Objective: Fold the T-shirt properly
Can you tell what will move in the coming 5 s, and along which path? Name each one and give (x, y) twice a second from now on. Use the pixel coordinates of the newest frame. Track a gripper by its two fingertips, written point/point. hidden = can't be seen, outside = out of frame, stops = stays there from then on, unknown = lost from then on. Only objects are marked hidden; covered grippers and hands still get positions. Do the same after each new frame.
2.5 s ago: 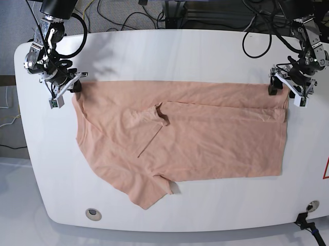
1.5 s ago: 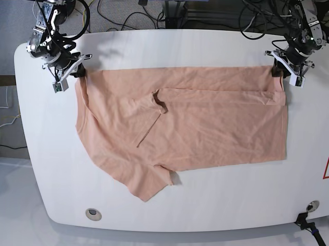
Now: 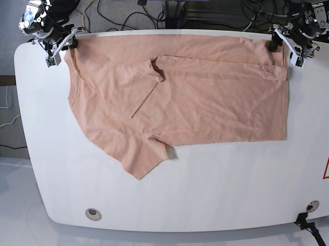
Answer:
robot's left gripper: (290, 60)/(273, 54) (294, 74)/(276, 67) (297, 127)/(278, 121) (298, 141)/(282, 141) (287, 139)/(273, 141) (286, 140)/(271, 142) (282, 140)/(271, 141) (282, 140)/(268, 142) (281, 141)/(266, 142) (273, 141)/(258, 141) (268, 139)/(265, 139)
robot's right gripper: (74, 49)/(67, 50) (72, 63)/(64, 64) (82, 108)/(75, 110) (91, 122)/(84, 123) (90, 121)/(83, 122) (88, 138)/(81, 139) (91, 143)/(84, 142) (100, 144)/(86, 143) (100, 142)/(93, 142) (97, 141)/(96, 140) (100, 141)/(99, 141)

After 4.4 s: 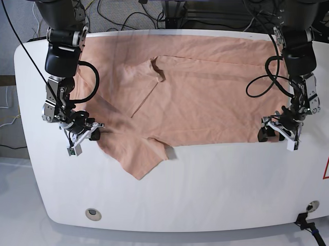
peach T-shirt: (174, 94) (175, 95) (175, 96) (176, 95) (176, 94) (176, 94) (176, 94) (175, 93) (175, 93) (175, 89) (175, 85)
robot's left gripper: (275, 140)/(260, 140) (268, 139)/(265, 139) (277, 139)/(273, 139) (279, 134)/(275, 134) (290, 140)/(273, 139) (282, 145)/(267, 148) (277, 144)/(267, 146) (271, 142)/(271, 142) (272, 141)/(272, 141) (280, 140)/(279, 140) (282, 127)/(281, 127)
robot's right gripper: (97, 141)/(96, 140) (98, 141)/(97, 140) (99, 148)/(98, 148) (94, 139)/(93, 140) (95, 137)/(94, 137) (95, 136)/(94, 137) (95, 136)/(94, 137) (95, 136)/(94, 137) (94, 142)/(93, 142) (94, 141)/(92, 141) (85, 122)/(84, 123)

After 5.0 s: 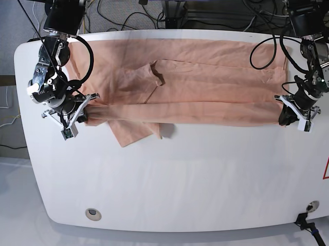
peach T-shirt: (175, 85) (175, 79) (176, 72) (178, 66) (181, 64) (182, 64) (181, 69) (180, 85) (180, 90) stops
robot's left gripper: (282, 127)/(281, 127) (284, 114)/(284, 114) (284, 100)/(284, 99) (288, 93)/(287, 93) (300, 93)/(286, 87) (278, 101)/(262, 94) (270, 89)/(256, 84) (265, 108)/(251, 102) (265, 109)/(251, 104) (268, 122)/(253, 116) (270, 125)/(255, 118)
robot's right gripper: (85, 122)/(84, 122) (84, 112)/(83, 112) (94, 85)/(93, 85) (92, 79)/(91, 79) (96, 76)/(87, 79) (118, 89)/(110, 92) (118, 79)/(117, 79) (109, 103)/(109, 103) (104, 108)/(104, 108) (111, 143)/(103, 145) (128, 148)/(121, 148)

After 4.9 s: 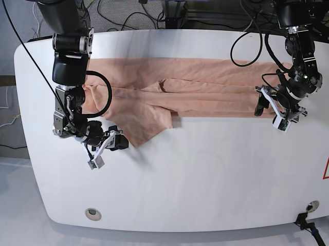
robot's left gripper: (271, 125)/(256, 118) (271, 124)/(255, 117) (270, 123)/(255, 115) (270, 122)/(255, 114) (270, 117)/(255, 111) (269, 116)/(255, 109) (269, 115)/(254, 109) (269, 117)/(255, 111) (285, 119)/(269, 113) (303, 99)/(286, 95) (298, 92)/(283, 91)
robot's right gripper: (125, 152)/(118, 153) (133, 144)/(126, 144) (148, 138)/(146, 138) (139, 133)/(139, 134) (137, 96)/(137, 96) (141, 76)/(141, 76) (150, 71)/(141, 77) (128, 86)/(116, 93) (123, 90)/(111, 95) stops

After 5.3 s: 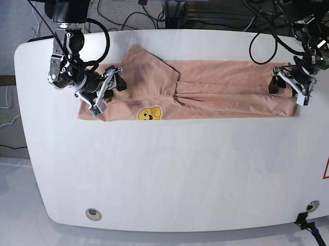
peach T-shirt: (182, 89) (180, 89) (166, 90) (160, 90) (156, 90) (157, 89) (158, 89) (160, 89) (159, 83) (162, 84) (162, 86)
robot's left gripper: (286, 95)/(271, 94) (274, 94)/(271, 93) (228, 105)/(225, 103) (185, 98)/(181, 95) (175, 101)/(165, 91) (183, 110)/(172, 98) (202, 102)/(191, 89) (198, 90)/(196, 89) (161, 75)/(160, 73) (198, 93)/(196, 91) (203, 110)/(202, 108)
robot's right gripper: (124, 91)/(112, 96) (124, 91)/(113, 96) (125, 91)/(113, 96) (129, 91)/(118, 96) (130, 91)/(118, 96) (130, 91)/(118, 96) (130, 91)/(118, 96) (134, 92)/(123, 97) stops

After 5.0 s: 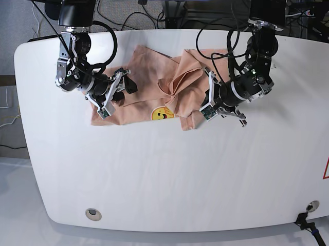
robot's left gripper: (203, 110)/(202, 108) (201, 83)/(200, 81) (174, 75)/(173, 73) (160, 81)/(159, 79) (205, 98)/(203, 96) (204, 92)/(202, 91) stops
robot's right gripper: (134, 93)/(123, 97) (134, 93)/(123, 98) (134, 93)/(123, 98) (134, 93)/(123, 98) (134, 96)/(122, 100) (130, 110)/(118, 115) (88, 120)/(77, 121) (97, 113)/(85, 114) (94, 110)/(83, 108) (106, 109)/(96, 107) (120, 107)/(109, 107)

